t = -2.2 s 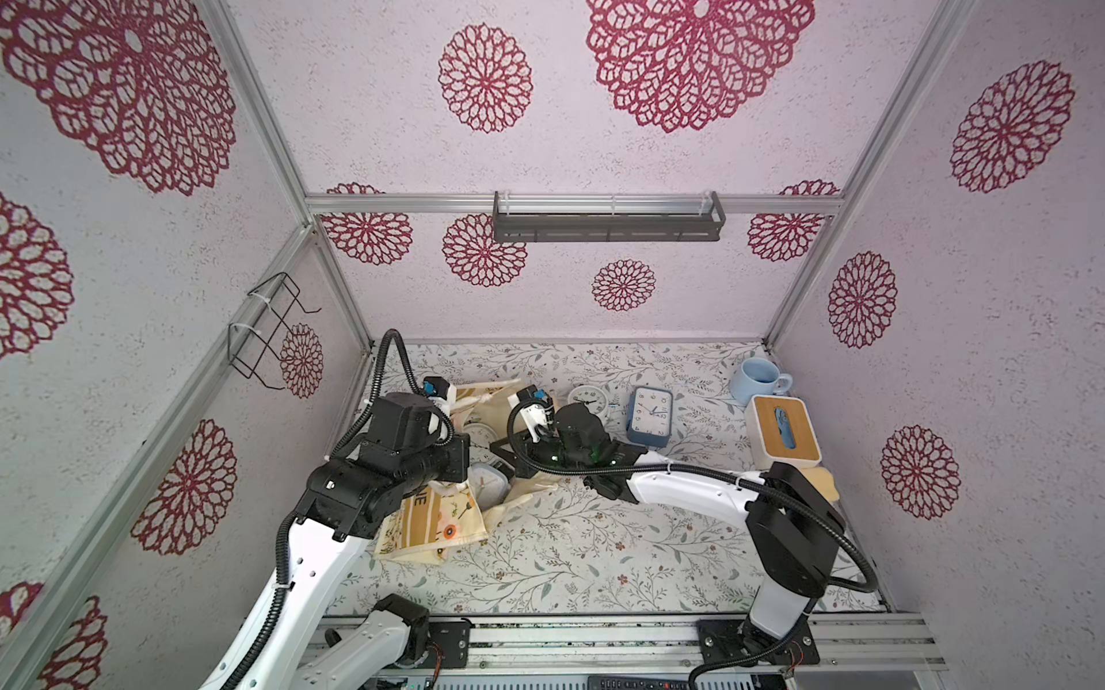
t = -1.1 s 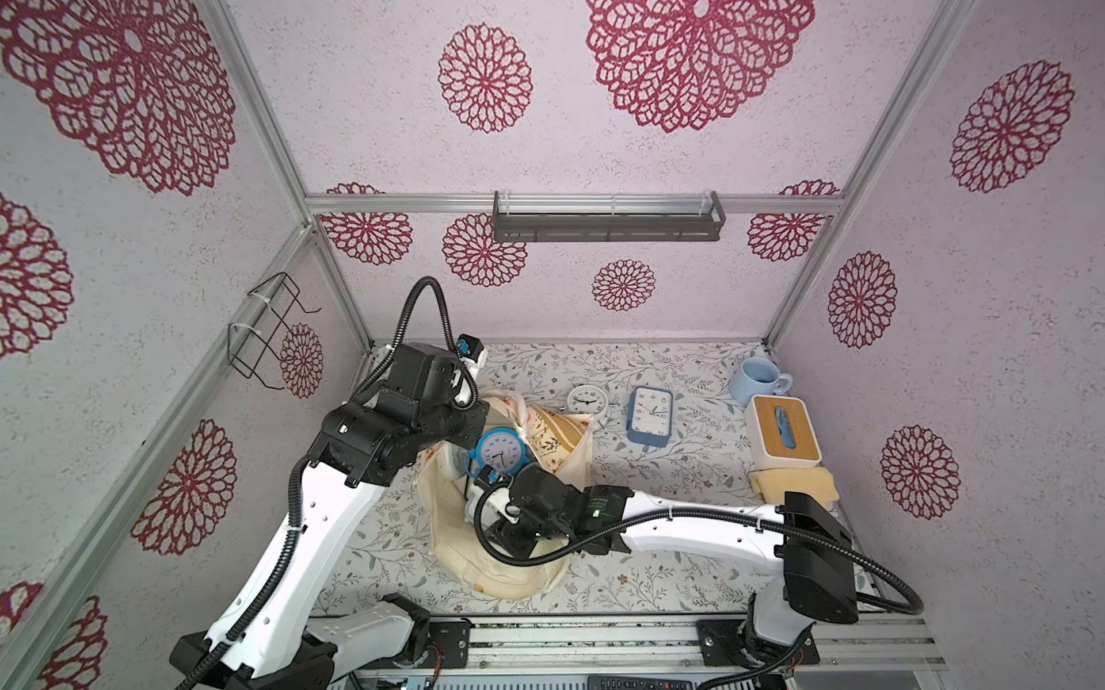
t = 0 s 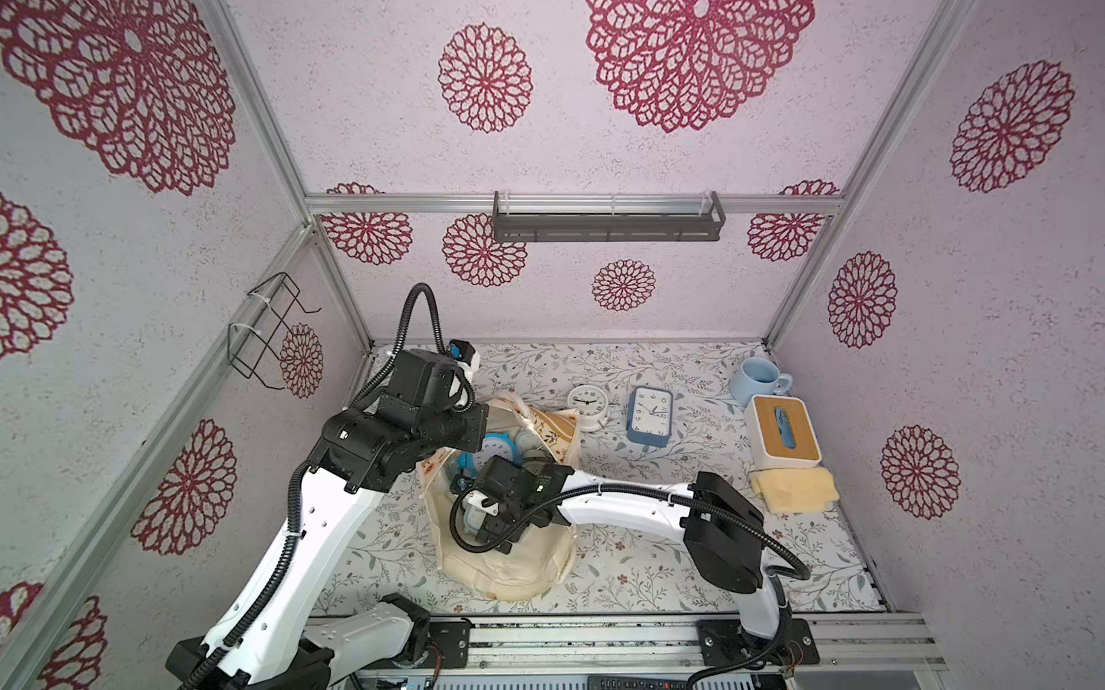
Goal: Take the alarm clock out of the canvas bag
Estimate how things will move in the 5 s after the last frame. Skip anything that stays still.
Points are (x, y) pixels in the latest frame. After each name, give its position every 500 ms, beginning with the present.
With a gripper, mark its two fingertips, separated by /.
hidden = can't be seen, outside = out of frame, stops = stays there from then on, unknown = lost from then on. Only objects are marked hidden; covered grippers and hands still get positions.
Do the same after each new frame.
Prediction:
light blue square alarm clock: (482, 521) hidden (487, 516) (508, 502) (585, 431) hidden (695, 431) stops
robot's left gripper: (481, 415)/(481, 415) (481, 416)/(481, 416) (475, 418)/(475, 418) (472, 408)/(472, 408) (468, 402)/(468, 402) (488, 417)/(488, 417) (494, 421)/(494, 421) (498, 423)/(498, 423) (498, 424)/(498, 424) (498, 430)/(498, 430) (495, 438)/(495, 438)
robot's right gripper: (485, 539)/(502, 494) (476, 532)/(493, 490) (494, 537)/(511, 494) (515, 528)/(533, 477) (626, 447)/(663, 426) (674, 433)/(712, 444) (687, 418)/(723, 430) (679, 405)/(714, 417) (672, 407)/(707, 417) (673, 371)/(716, 380) (597, 422)/(628, 398)

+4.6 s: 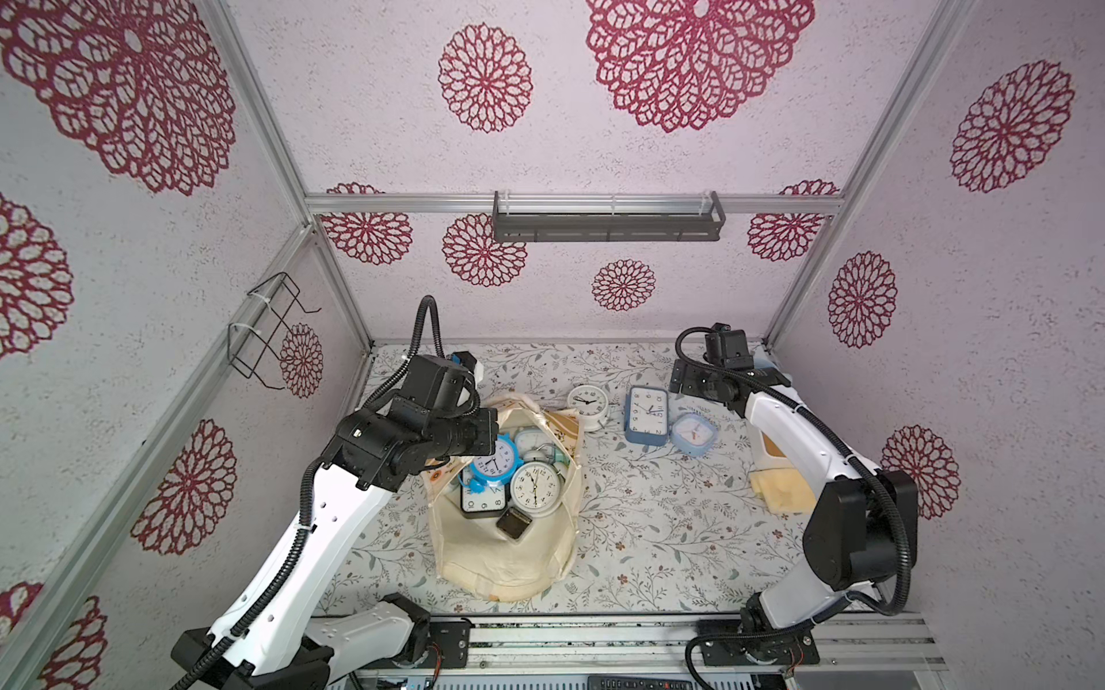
bright blue twin-bell alarm clock: (492, 459) (491, 461) (491, 463) (487, 465) (485, 466) (487, 466) (492, 463) (500, 452) (500, 478) (494, 510) (503, 514)
robot's right gripper: (674, 377)/(715, 385) (585, 455)/(610, 417) (512, 563)/(520, 514) (509, 537)/(512, 491) (505, 529)/(517, 486) (506, 500)/(522, 457) (474, 515)/(479, 472) (475, 483)/(481, 458) (493, 468)/(496, 459) (490, 467)/(500, 441) (498, 500)/(537, 478)

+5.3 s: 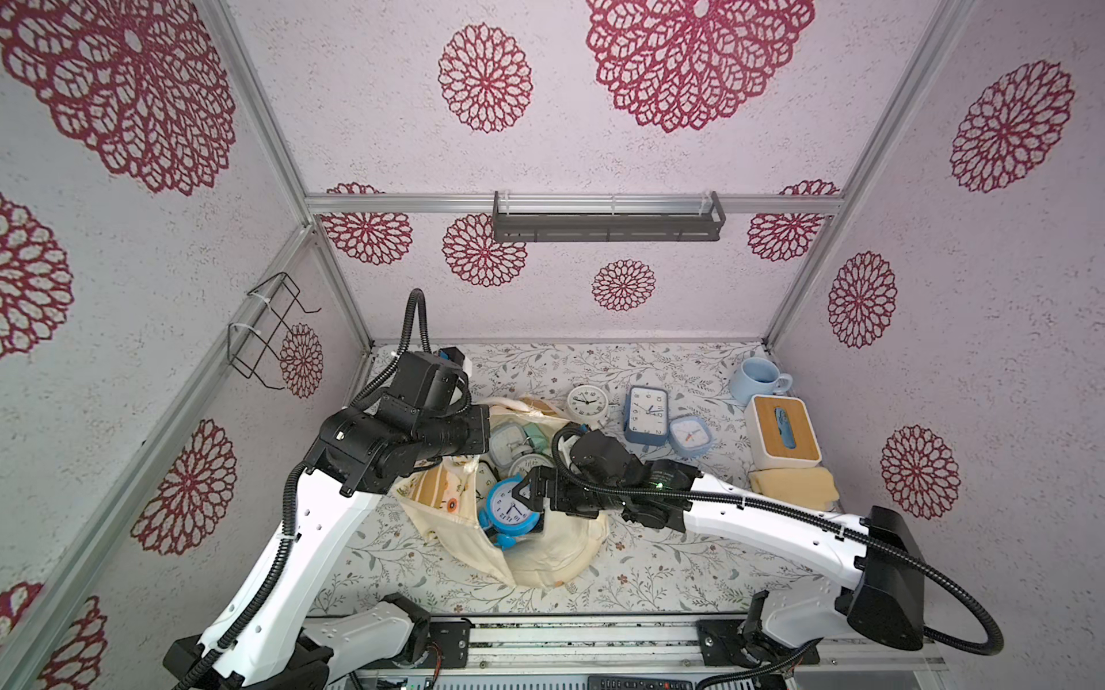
bright blue twin-bell alarm clock: (511, 511) (513, 506) (512, 503) (507, 501) (509, 493) (548, 471) (651, 422) (656, 466) (637, 458) (622, 452) (622, 452)
robot's left gripper: (486, 426)/(486, 426) (484, 428)/(484, 428) (485, 427)/(485, 427) (484, 427)/(484, 427) (483, 427)/(483, 427) (466, 431)/(466, 431) (448, 417)/(448, 417) (477, 430)/(477, 430) (481, 432)/(481, 432) (481, 444)/(481, 444) (468, 469)/(468, 469)
robot's right gripper: (514, 492)/(553, 500) (516, 496)/(551, 515) (518, 488)/(542, 503) (506, 488)/(524, 500) (507, 488)/(518, 493) (541, 463)/(554, 458) (660, 398)/(677, 399) (660, 454)/(671, 464) (633, 442)/(642, 452) (643, 413)/(667, 432) (559, 511)/(577, 491)

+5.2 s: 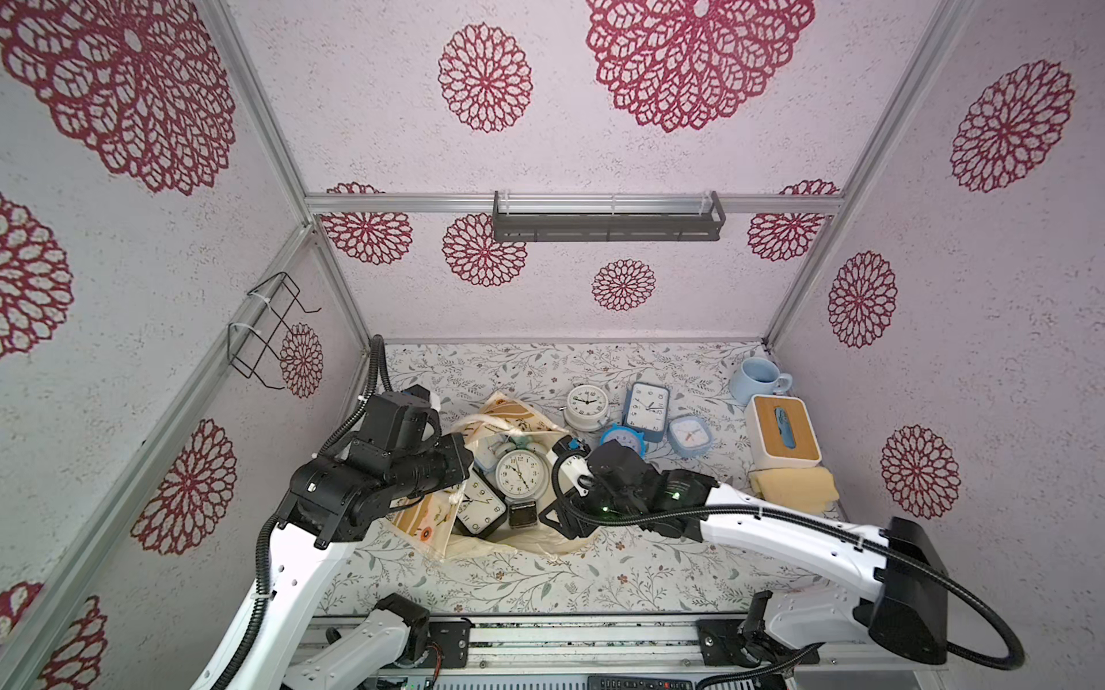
robot's right gripper: (540, 519)/(560, 503) (502, 598)/(519, 566) (514, 567)/(540, 528) (507, 533)/(539, 500) (504, 539)/(537, 513) (509, 532)/(537, 513) (521, 528)/(550, 510) (544, 506)/(564, 496) (516, 526)/(547, 503) (506, 543)/(544, 518) (506, 531)/(541, 512)

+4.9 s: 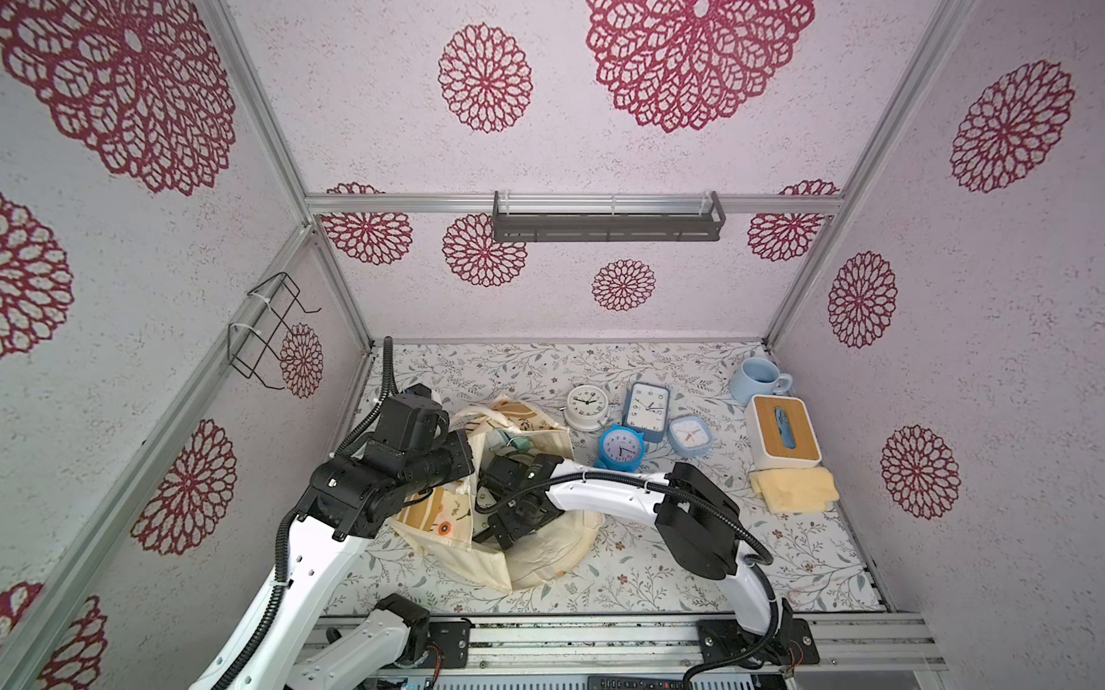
small dark cube clock: hidden hidden hidden hidden (693, 440) (693, 396) stops
robot's left gripper: (467, 451)/(467, 451) (468, 450)/(468, 450) (469, 446)/(469, 446) (478, 429)/(478, 429) (486, 430)/(486, 430) (501, 430)/(501, 430) (508, 429)/(508, 429) (495, 435)/(495, 435) (478, 449)/(478, 449) (463, 455)/(463, 455) (466, 454)/(466, 454)
robot's right gripper: (503, 538)/(541, 516) (514, 522)/(543, 508) (523, 507)/(549, 492) (638, 453)/(668, 449) (683, 424)/(709, 433) (681, 385)/(704, 392) (675, 395)/(709, 403) (631, 355)/(668, 357) (534, 525)/(556, 493) (500, 489)/(523, 451) (488, 463)/(527, 446)

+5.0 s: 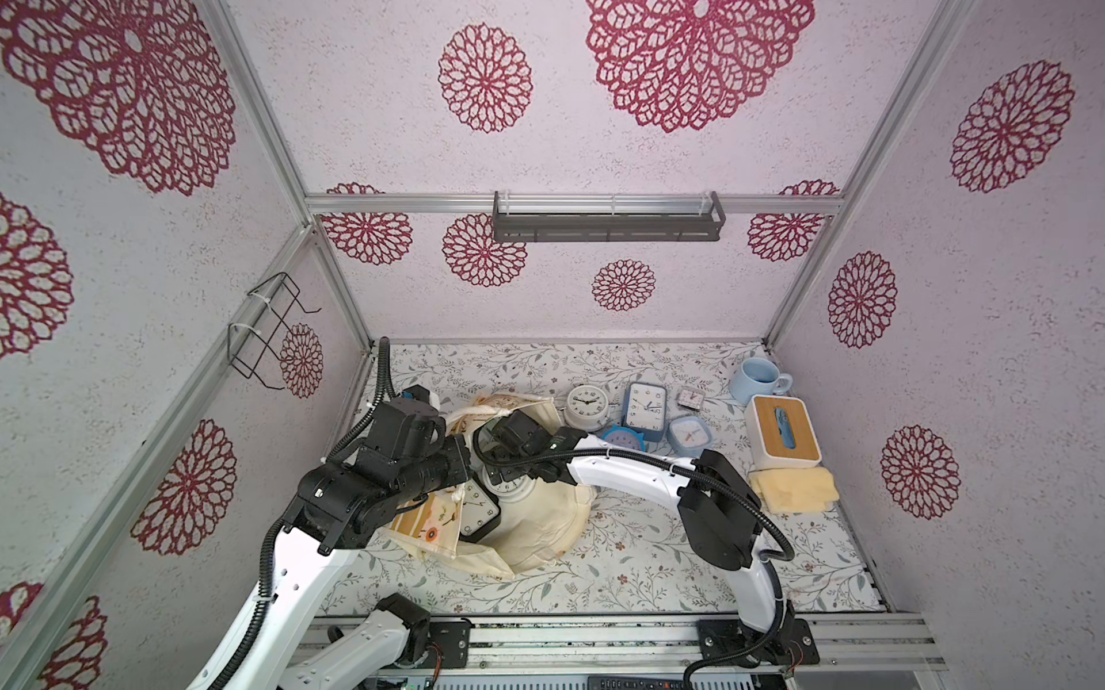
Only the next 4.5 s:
robot's left gripper: (466, 454)/(466, 454) (469, 455)/(469, 455) (471, 455)/(471, 455) (472, 454)/(472, 454) (473, 454)/(473, 454) (466, 466)/(466, 466) (468, 477)/(468, 477) (471, 479)/(471, 479) (466, 465)/(466, 465) (455, 455)/(455, 455)
robot's right gripper: (489, 462)/(528, 446) (501, 480)/(541, 478) (496, 479)/(529, 488) (494, 478)/(522, 480) (483, 462)/(517, 454) (479, 554)/(497, 516) (499, 615)/(507, 567) (507, 490)/(535, 460) (465, 479)/(497, 448) (458, 471)/(492, 440)

